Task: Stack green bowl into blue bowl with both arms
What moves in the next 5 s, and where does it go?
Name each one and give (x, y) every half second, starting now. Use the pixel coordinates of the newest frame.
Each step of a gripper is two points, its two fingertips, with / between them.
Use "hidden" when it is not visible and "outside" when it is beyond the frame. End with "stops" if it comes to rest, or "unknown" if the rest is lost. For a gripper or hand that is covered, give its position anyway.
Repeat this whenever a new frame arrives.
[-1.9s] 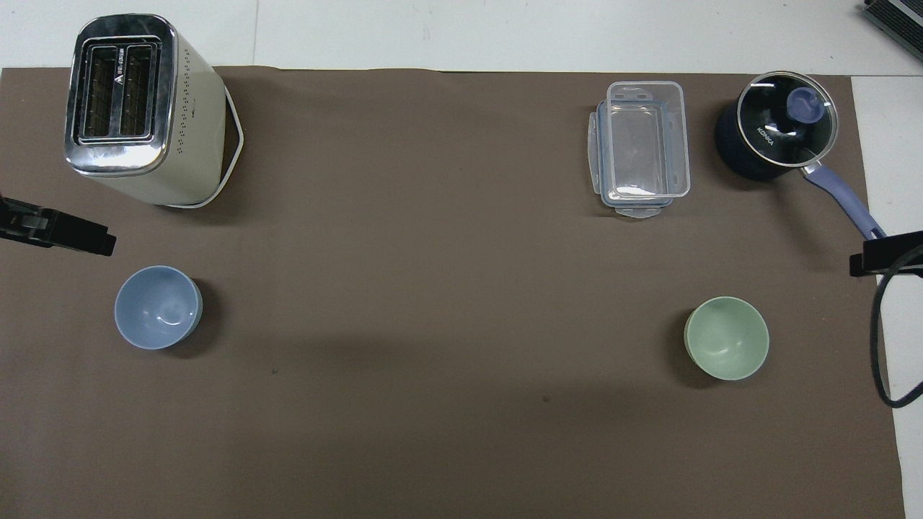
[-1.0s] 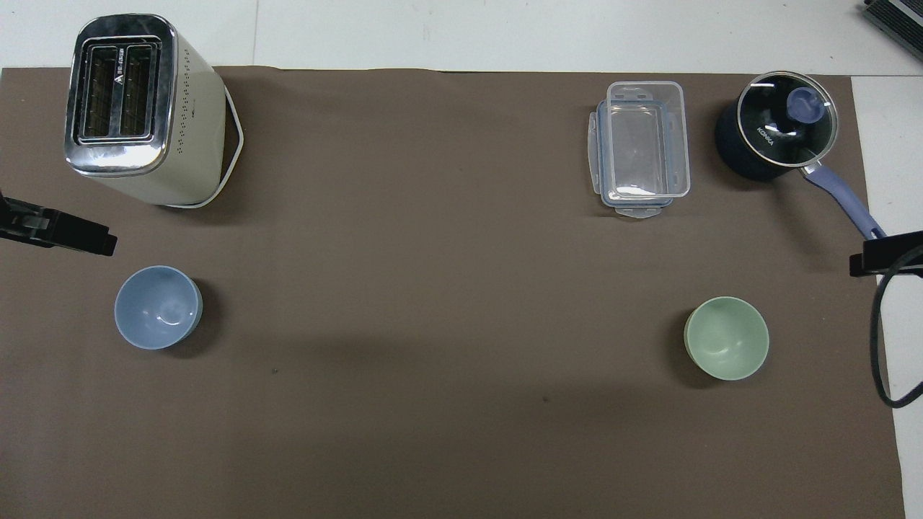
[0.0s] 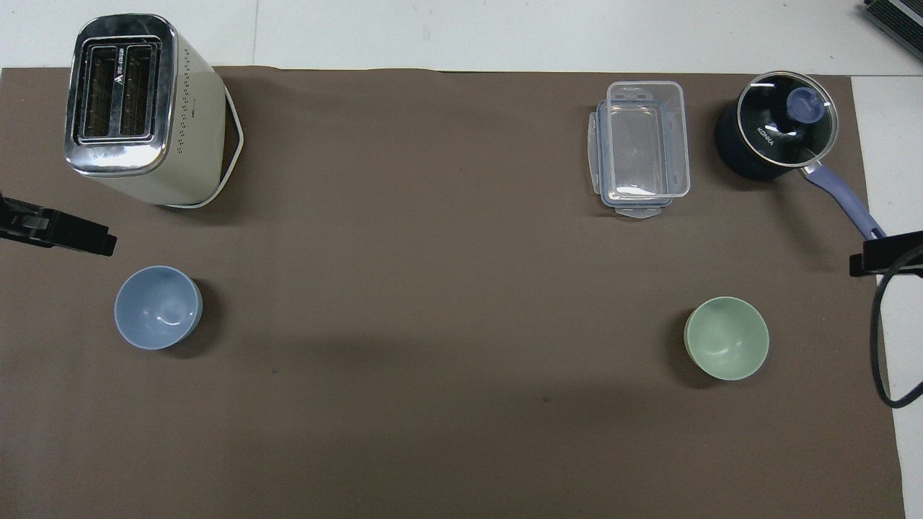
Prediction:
robot's left gripper: (105, 244)/(27, 230) (105, 244)/(27, 230) (105, 244)/(27, 230) (105, 244)/(27, 230) (105, 244)/(27, 230) (105, 244)/(27, 230) (105, 244)/(27, 230) (108, 244)/(31, 230) (132, 287)/(62, 276) (112, 298)/(47, 290) (111, 306)/(51, 298)

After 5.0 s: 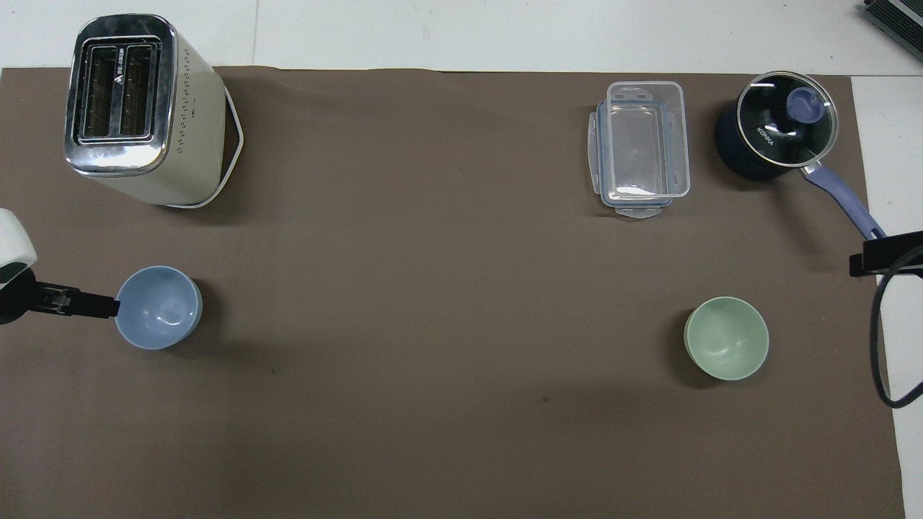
blue bowl: (157, 307) (157, 307) (157, 307) (157, 307) (159, 307) (157, 303) (173, 292) (253, 280) (373, 288) (446, 307) (448, 314)
robot's left gripper: (111, 306)/(51, 298) (116, 315)/(62, 307) (127, 313)/(78, 307) (137, 308)/(93, 303) (136, 306)/(120, 304) (128, 300)/(125, 300) (130, 285)/(128, 284) (210, 277)/(207, 277) (354, 284)/(351, 284) (411, 303)/(408, 303) (422, 314)/(411, 314)
robot's right gripper: outside/(863, 264) outside/(863, 264) outside/(863, 264) outside/(863, 264) outside/(863, 264) outside/(863, 264) outside/(863, 264) outside/(856, 269) (880, 269)/(807, 270) (840, 287)/(781, 296) (805, 317)/(754, 327)

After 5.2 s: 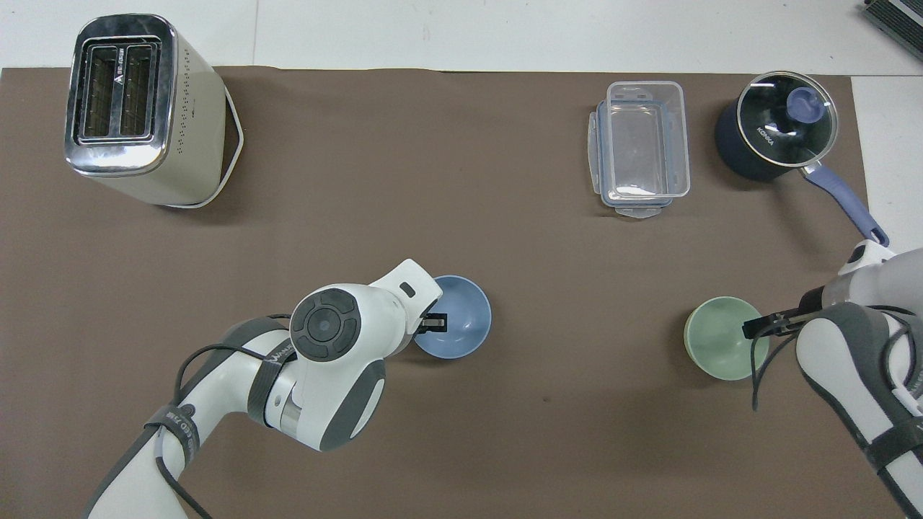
green bowl: (727, 337) (727, 337) (727, 337) (752, 320) (713, 305) (628, 307) (537, 323) (476, 316) (454, 319) (450, 316) (448, 310)
robot's left gripper: (433, 318)/(401, 318) (422, 287)/(368, 289) (303, 258)/(241, 256) (214, 236)/(145, 233) (156, 237)/(83, 229) (158, 251)/(85, 242) (149, 252)/(75, 244) (137, 252)/(62, 245) stops
robot's right gripper: (800, 321)/(750, 330) (779, 330)/(752, 335) (766, 330)/(764, 331) (798, 312)/(796, 312) (764, 293)/(762, 293) (676, 300)/(674, 300) (585, 326)/(583, 326) (524, 313)/(521, 313) (498, 320)/(496, 320) (494, 317)/(492, 317) (491, 310)/(489, 310)

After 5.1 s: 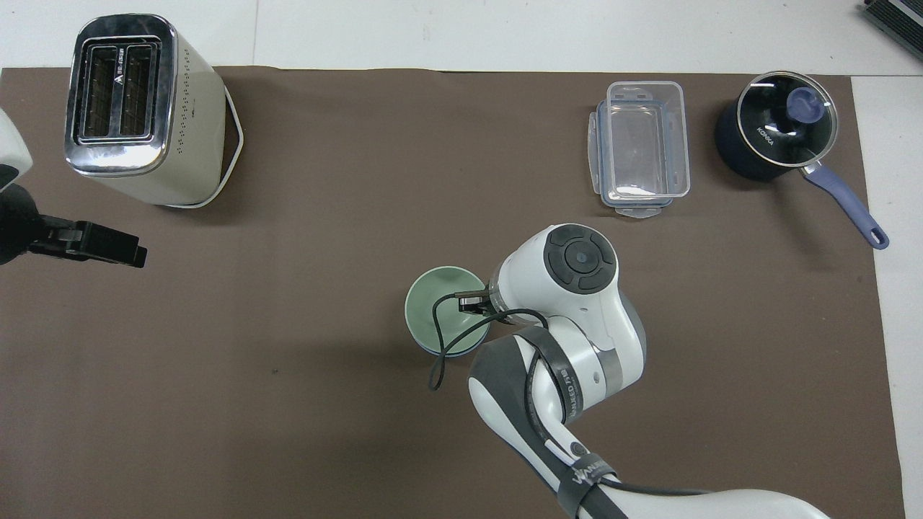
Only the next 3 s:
robot's right gripper: (491, 309)/(489, 309) (504, 309)/(477, 310) (586, 270)/(527, 271) (691, 233)/(623, 224) (800, 230)/(718, 219) (907, 252)/(816, 239) (906, 266)/(818, 251)

